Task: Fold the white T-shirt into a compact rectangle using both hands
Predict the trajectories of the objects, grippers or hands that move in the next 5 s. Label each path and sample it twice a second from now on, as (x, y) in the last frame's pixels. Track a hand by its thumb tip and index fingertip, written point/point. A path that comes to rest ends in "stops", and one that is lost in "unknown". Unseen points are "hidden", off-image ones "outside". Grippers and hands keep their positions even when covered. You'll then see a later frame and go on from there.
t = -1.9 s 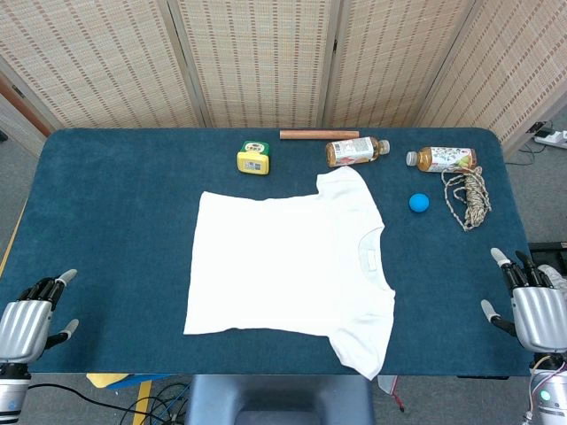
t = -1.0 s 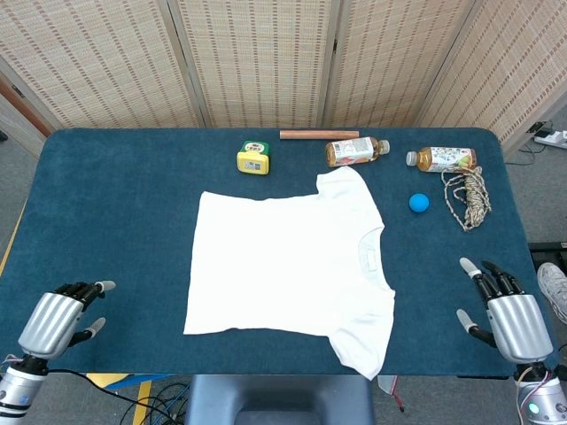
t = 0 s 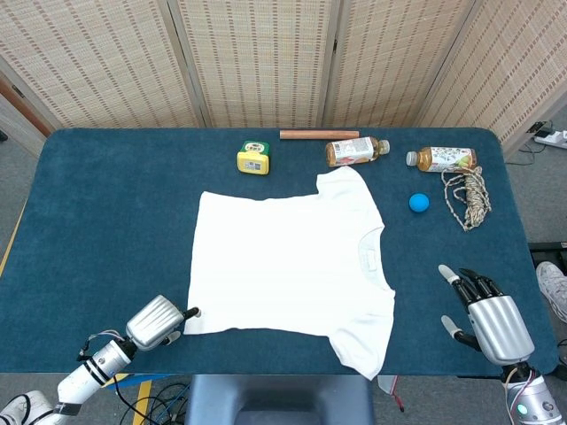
left robot hand: (179, 334)/(199, 313) (180, 335)/(199, 315) (189, 331)/(206, 311) (199, 325)/(211, 311) (206, 322)/(214, 313) (207, 322)/(215, 313) (205, 322)/(213, 313) (204, 322)/(212, 312) (202, 321)/(210, 311) (202, 321)/(210, 311) (198, 323)/(206, 313)
right robot hand: (444, 318)/(441, 267) (446, 316)/(444, 266) (450, 315)/(448, 265) (448, 315)/(445, 265) (426, 322)/(414, 280) (404, 334)/(389, 305) (401, 333)/(387, 308) (398, 327)/(384, 304) (392, 324)/(378, 303) (389, 320)/(376, 302) (390, 320)/(379, 305)

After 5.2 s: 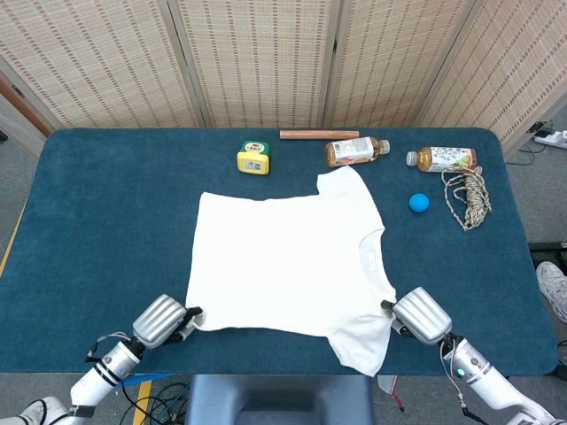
white T-shirt: (296, 267) (293, 288) (291, 308) (290, 325) (292, 318) (293, 303) (294, 297) (293, 294) stops
left robot hand: (194, 325)/(201, 315) (177, 351)/(185, 340) (165, 376)/(173, 365) (155, 395)/(163, 384) (164, 367)/(172, 355) (181, 327)/(188, 316) (191, 295)/(198, 284) (195, 277)/(204, 266) (193, 276)/(203, 262) (190, 276)/(201, 259) (189, 276)/(199, 256)
right robot hand: (392, 321)/(383, 307) (407, 344)/(397, 327) (418, 365)/(408, 348) (426, 384)/(417, 367) (421, 368)/(412, 351) (413, 341)/(404, 325) (406, 322)/(398, 306) (398, 305)/(390, 289) (390, 295)/(382, 278) (383, 289)/(374, 272) (379, 285)/(370, 268)

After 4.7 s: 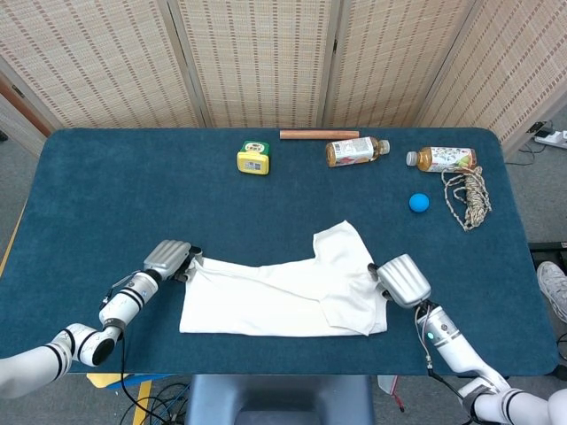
left robot hand: (190, 276)/(200, 259) (189, 275)/(198, 255) (188, 275)/(196, 254) (186, 273)/(195, 243) (183, 270)/(194, 224) (181, 265)/(189, 217) (179, 266)/(186, 216) (175, 268)/(182, 218) (172, 267)/(178, 216) stops
right robot hand: (379, 287)/(370, 270) (378, 284)/(370, 267) (378, 282)/(370, 264) (381, 283)/(368, 253) (386, 284)/(365, 234) (383, 301)/(364, 258) (375, 336)/(361, 310) (370, 332)/(357, 312) (366, 322)/(356, 305) (364, 291)/(353, 274) (361, 259)/(350, 241)

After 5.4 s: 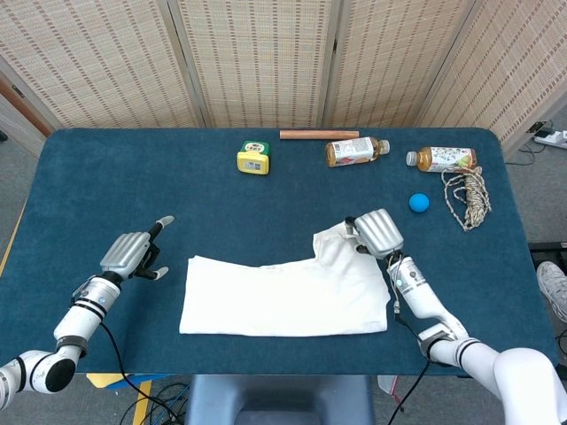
right robot hand: (356, 245)/(347, 227) (355, 238)/(346, 216) (353, 242)/(338, 203) (347, 241)/(334, 211) (343, 240)/(332, 217) (342, 239)/(334, 222) (344, 244)/(335, 225) (352, 265)/(342, 246) (361, 291)/(350, 270) (362, 300)/(350, 278) (361, 299)/(349, 277)

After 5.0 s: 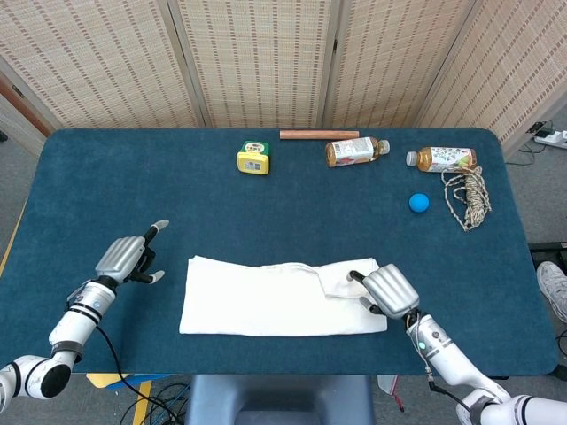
white T-shirt: (284, 298) (284, 298) (284, 298) (284, 298) (284, 298) (285, 298) (285, 298) (286, 298) (285, 299) (263, 300) (236, 300)
left robot hand: (163, 273)/(167, 222) (161, 277)/(179, 236) (169, 294)/(196, 268) (177, 299)/(204, 278) (185, 298)/(210, 279) (194, 297)/(215, 282) (203, 295)/(213, 286) (206, 298)/(215, 292) (196, 301)/(206, 294) (167, 297)/(176, 290) (140, 292)/(149, 285)
right robot hand: (361, 299)/(349, 277) (392, 269)/(382, 244) (403, 272)/(394, 247) (408, 272)/(399, 246) (410, 271)/(402, 245) (413, 270)/(406, 244) (415, 267)/(409, 242) (416, 265)/(410, 240) (414, 265)/(409, 241) (409, 264)/(403, 241) (406, 264)/(400, 241)

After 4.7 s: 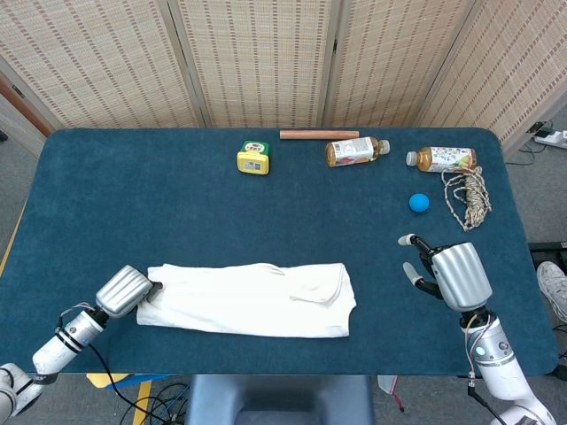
white T-shirt: (249, 299) (228, 300) (232, 300) (251, 300) (263, 300) (268, 300) stops
left robot hand: (151, 294)/(159, 287) (132, 291)/(142, 284) (157, 291)/(168, 283) (211, 288)/(221, 280) (253, 292)/(263, 284) (278, 297)/(289, 289) (291, 303)/(301, 295) (296, 312)/(308, 301) (298, 314)/(323, 290) (302, 312)/(336, 279) (300, 303)/(334, 266)
right robot hand: (406, 264)/(400, 241) (406, 264)/(400, 241) (413, 264)/(407, 241) (425, 266)/(420, 242) (436, 267)/(433, 243) (444, 267)/(441, 243) (449, 268)/(447, 244) (450, 269)/(448, 245) (453, 269)/(452, 246) stops

